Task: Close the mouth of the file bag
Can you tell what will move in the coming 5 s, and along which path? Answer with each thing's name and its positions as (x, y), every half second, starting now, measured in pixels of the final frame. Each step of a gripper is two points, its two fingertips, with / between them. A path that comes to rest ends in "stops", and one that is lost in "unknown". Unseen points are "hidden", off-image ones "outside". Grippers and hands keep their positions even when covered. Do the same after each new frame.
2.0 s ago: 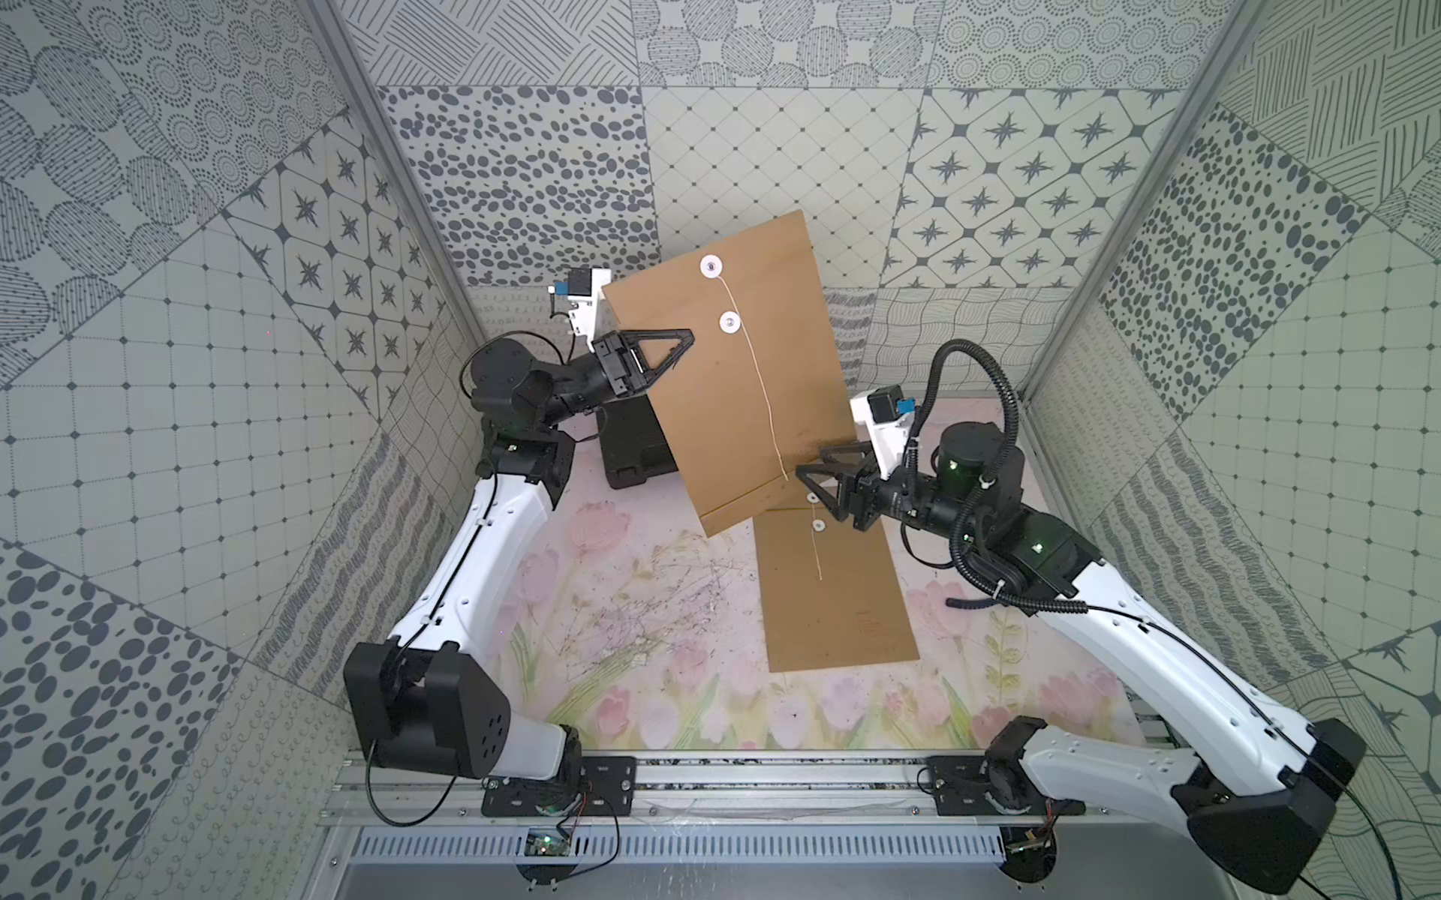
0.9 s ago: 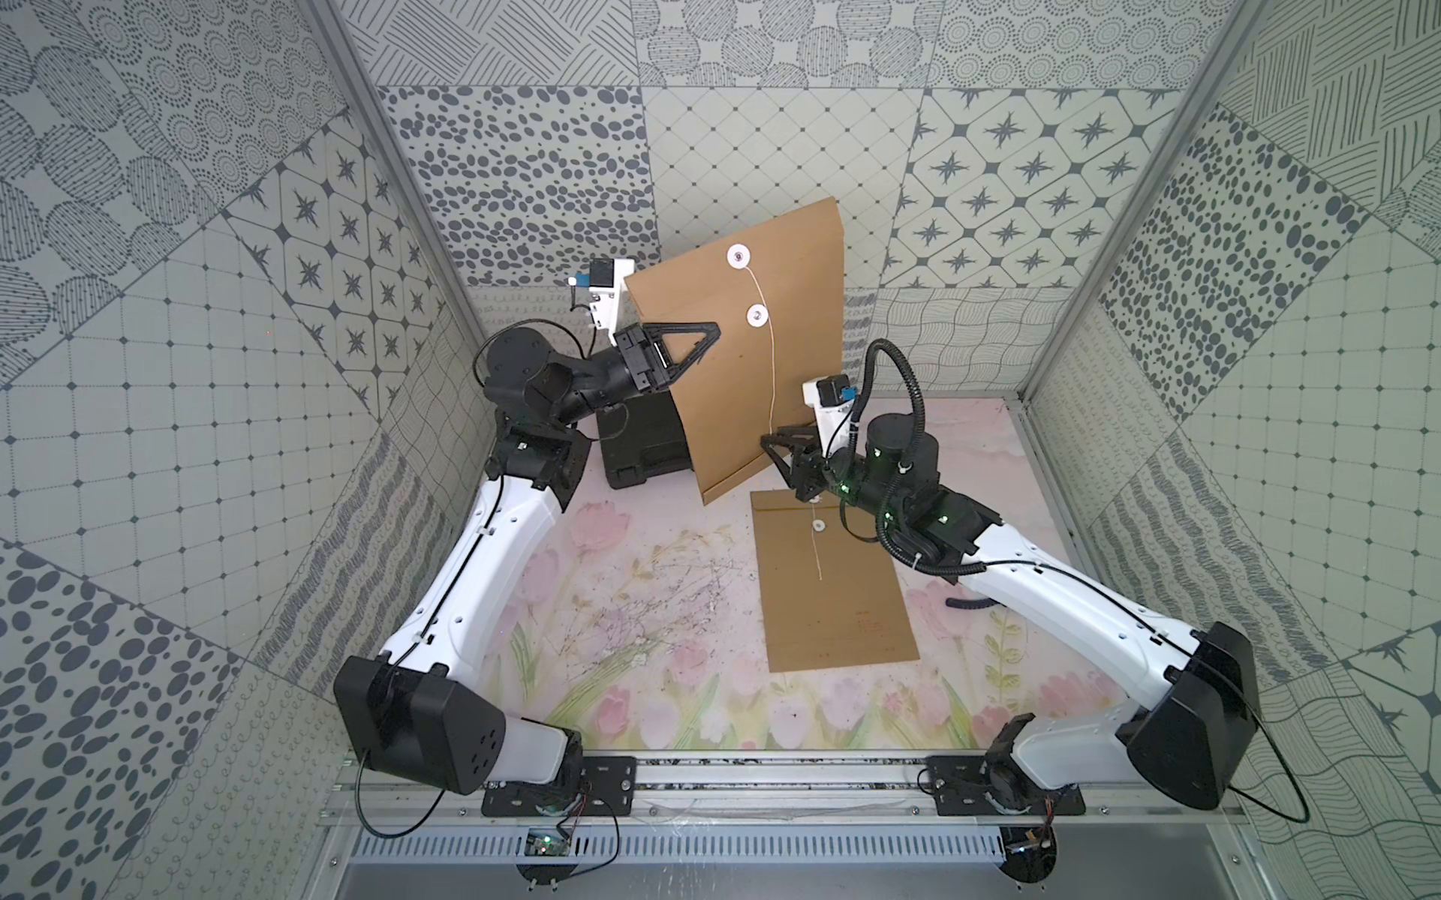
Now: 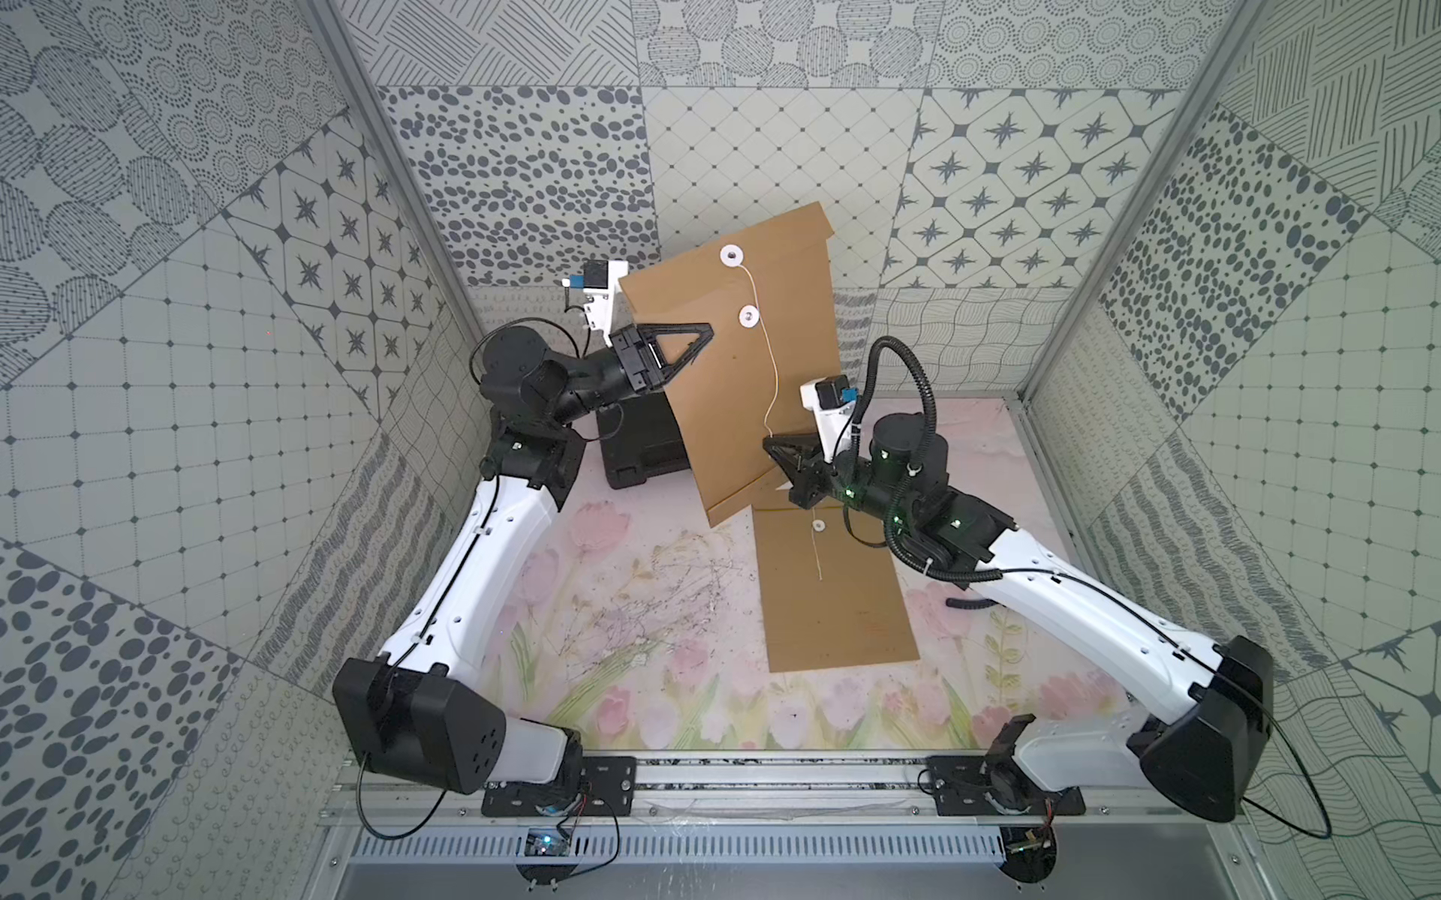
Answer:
brown paper file bag with string closure: (745, 362) (749, 382) (761, 396) (768, 395) (775, 398) (786, 417) (799, 439) (804, 437) (805, 421) stops
robot's left gripper: (710, 331)/(710, 331) (709, 344)/(709, 344) (722, 356)/(722, 356) (728, 361)/(728, 361) (732, 371)/(732, 372) (742, 385)/(742, 385) (754, 399)/(754, 399) (763, 394)/(763, 394) (763, 374)/(763, 374) stops
robot's right gripper: (763, 444)/(764, 443) (696, 501)/(697, 500) (709, 505)/(710, 504) (750, 490)/(751, 489) (774, 475)/(775, 475) (812, 437)/(813, 437) (834, 412)/(835, 411) (832, 427)/(834, 427) (831, 443)/(833, 443) (824, 438)/(825, 437) (800, 448)/(801, 448)

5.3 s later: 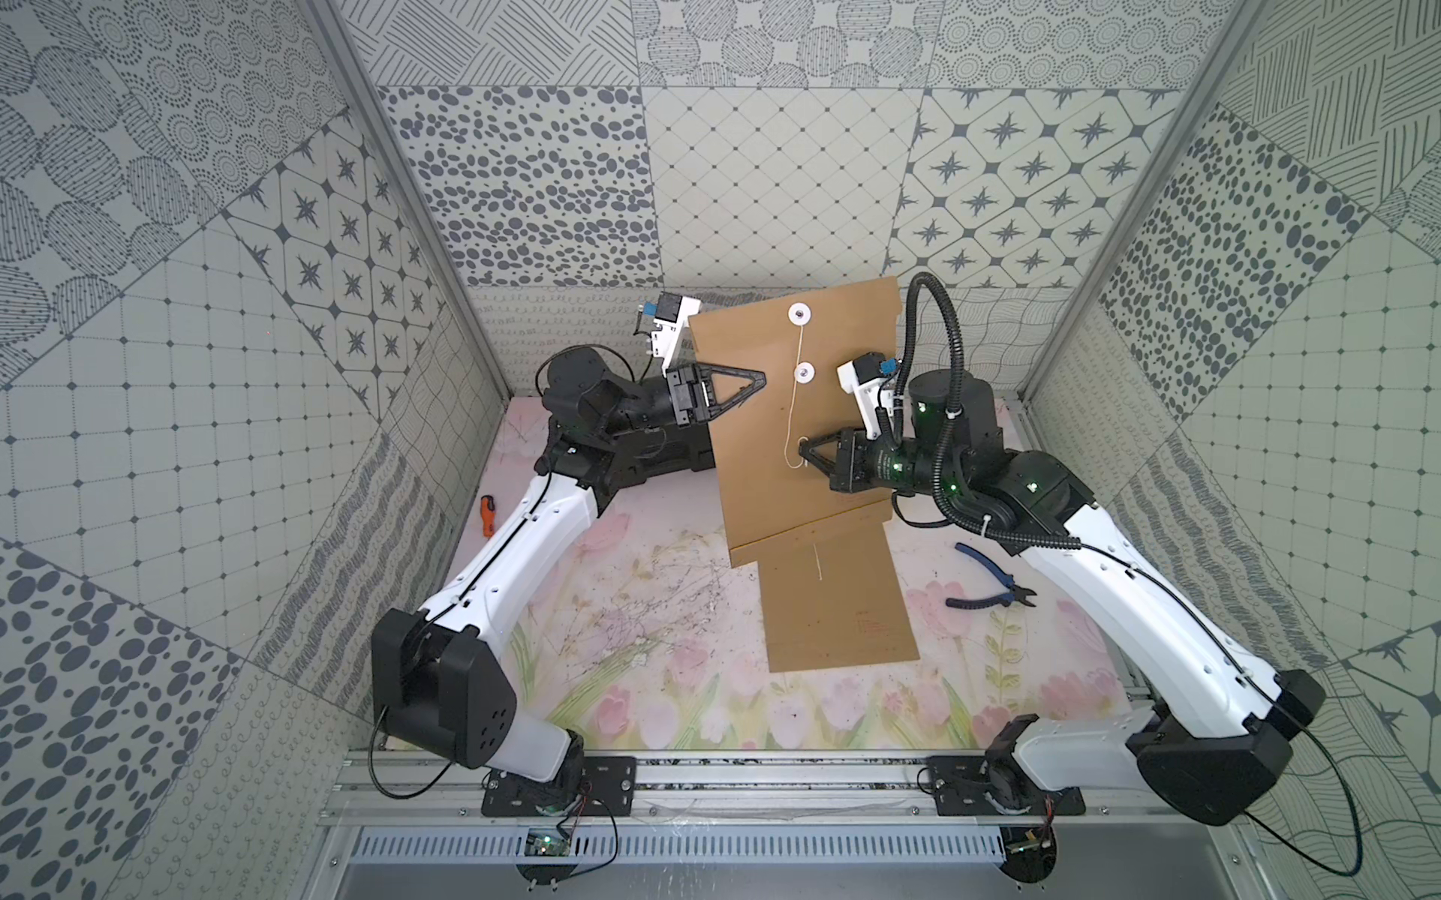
brown paper file bag with string closure: (802, 418) (803, 432) (799, 450) (799, 459) (799, 454) (800, 448) (801, 448) (799, 450) (799, 452) (806, 461) (804, 463)
robot's left gripper: (764, 380)/(764, 380) (767, 389)/(767, 389) (765, 399)/(765, 398) (766, 414)/(766, 414) (766, 411)/(765, 410) (759, 405)/(759, 405) (759, 406)/(759, 406) (763, 410)/(763, 410) stops
robot's right gripper: (802, 448)/(803, 448) (779, 437)/(780, 437) (762, 464)/(763, 463) (707, 433)/(707, 432) (709, 451)/(710, 451) (790, 443)/(792, 443) (831, 425)/(832, 425) (859, 401)/(860, 402) (880, 387)/(882, 387) (887, 378)/(889, 379) (892, 369)/(893, 369)

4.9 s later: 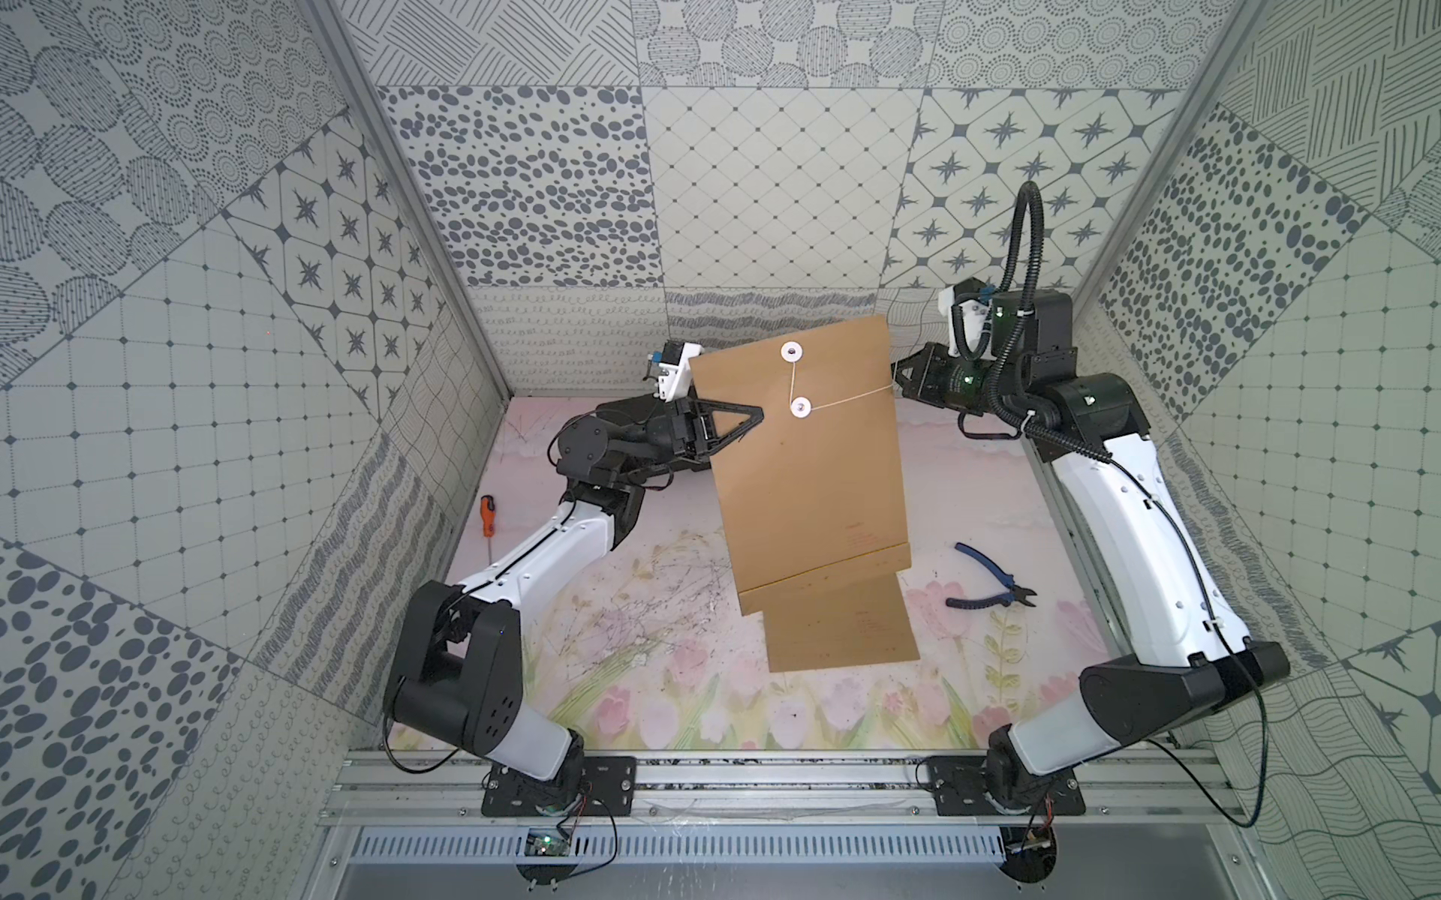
brown paper file bag with string closure: (804, 461) (804, 470) (802, 477) (799, 479) (797, 487) (801, 501) (806, 516) (812, 517) (804, 492) (797, 468) (791, 450)
robot's left gripper: (762, 415)/(762, 415) (764, 423)/(764, 423) (765, 427)/(765, 427) (765, 430)/(765, 429) (764, 436)/(764, 435) (767, 450)/(767, 450) (780, 471)/(780, 471) (784, 467)/(784, 467) (772, 443)/(772, 442) (760, 415)/(760, 415) (759, 400)/(759, 400)
robot's right gripper: (889, 370)/(891, 370) (889, 361)/(891, 361) (900, 358)/(901, 359) (898, 356)/(900, 356) (875, 335)/(876, 335) (821, 340)/(822, 340) (775, 354)/(776, 354) (727, 390)/(729, 390) (719, 448)/(721, 448) (745, 467)/(746, 466) (770, 484)/(771, 484)

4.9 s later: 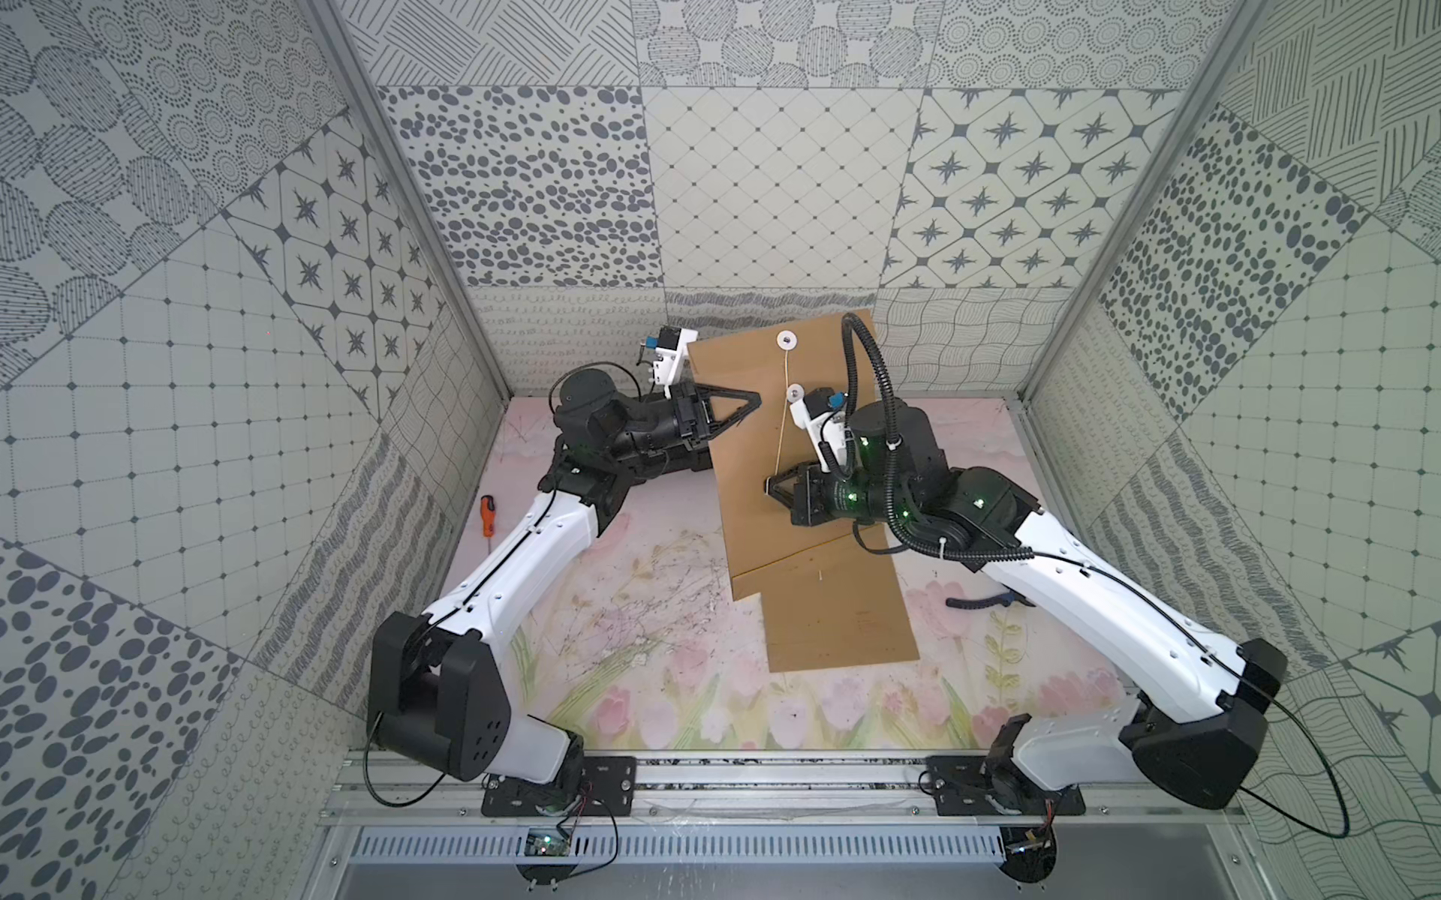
brown paper file bag with string closure: (793, 450) (786, 450) (781, 452) (772, 459) (764, 469) (762, 480) (768, 489) (780, 501) (783, 509) (791, 504) (781, 479)
robot's left gripper: (759, 400)/(759, 400) (757, 401)/(757, 401) (754, 407)/(754, 407) (744, 411)/(744, 410) (734, 416)/(734, 416) (733, 430)/(733, 430) (740, 436)/(740, 436) (753, 447)/(753, 447) (760, 455)/(760, 454) (763, 453)/(763, 453) (757, 429)/(757, 429)
robot's right gripper: (765, 486)/(766, 486) (796, 473)/(797, 473) (823, 450)/(824, 450) (846, 436)/(847, 436) (860, 428)/(861, 428) (863, 401)/(864, 401) (861, 372)/(862, 372) (837, 349)/(838, 349) (771, 360)/(772, 359) (731, 393)/(732, 392) (714, 437)/(715, 436)

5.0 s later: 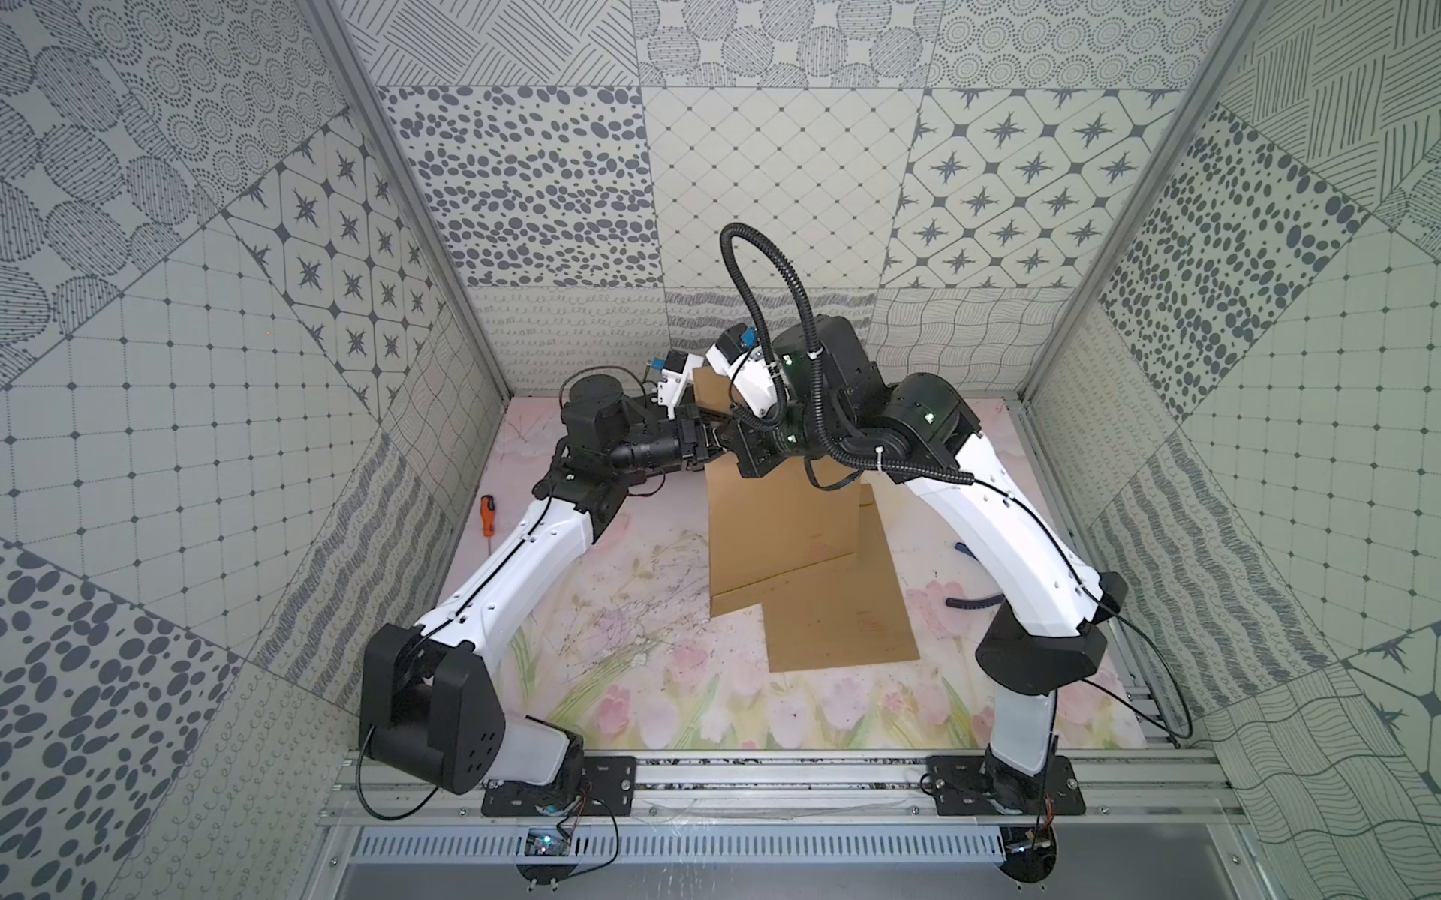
brown paper file bag with string closure: (781, 479) (777, 450) (772, 430) (763, 418) (761, 434) (756, 460) (756, 478) (767, 492) (770, 490) (770, 477) (765, 459)
robot's left gripper: (757, 429)/(757, 429) (745, 401)/(745, 401) (742, 379)/(742, 379) (741, 378)/(741, 378) (734, 386)/(735, 385) (728, 408)/(728, 408) (728, 428)/(728, 428) (743, 440)/(743, 440) (751, 440)/(751, 440) (746, 428)/(746, 428) (737, 410)/(737, 410)
robot's right gripper: (714, 437)/(715, 436) (733, 463)/(734, 462) (766, 444)/(767, 444) (794, 421)/(795, 421) (827, 407)/(828, 407) (838, 389)/(839, 389) (829, 370)/(830, 369) (778, 372)/(780, 371) (738, 397)/(739, 396) (730, 443)/(731, 442) (765, 457)/(766, 456)

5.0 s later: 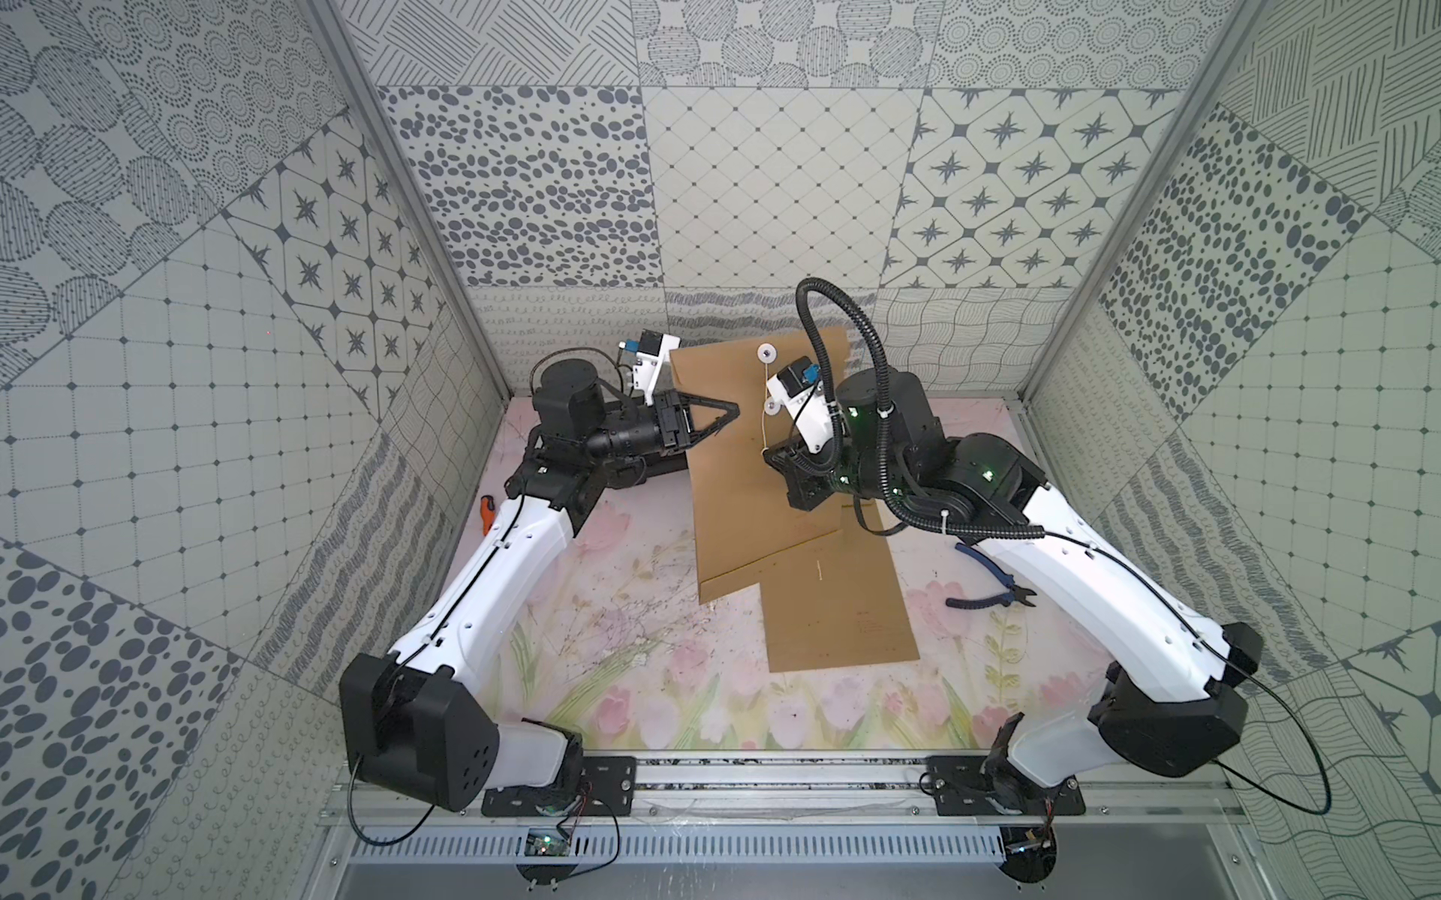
robot's right gripper: (765, 457)/(766, 456) (778, 459)/(779, 458) (811, 423)/(812, 422) (817, 393)/(818, 392) (809, 371)/(811, 370) (757, 384)/(759, 383) (743, 421)/(744, 420) (749, 433)/(750, 432) (758, 449)/(759, 449) (784, 424)/(785, 424) (811, 440)/(838, 434)

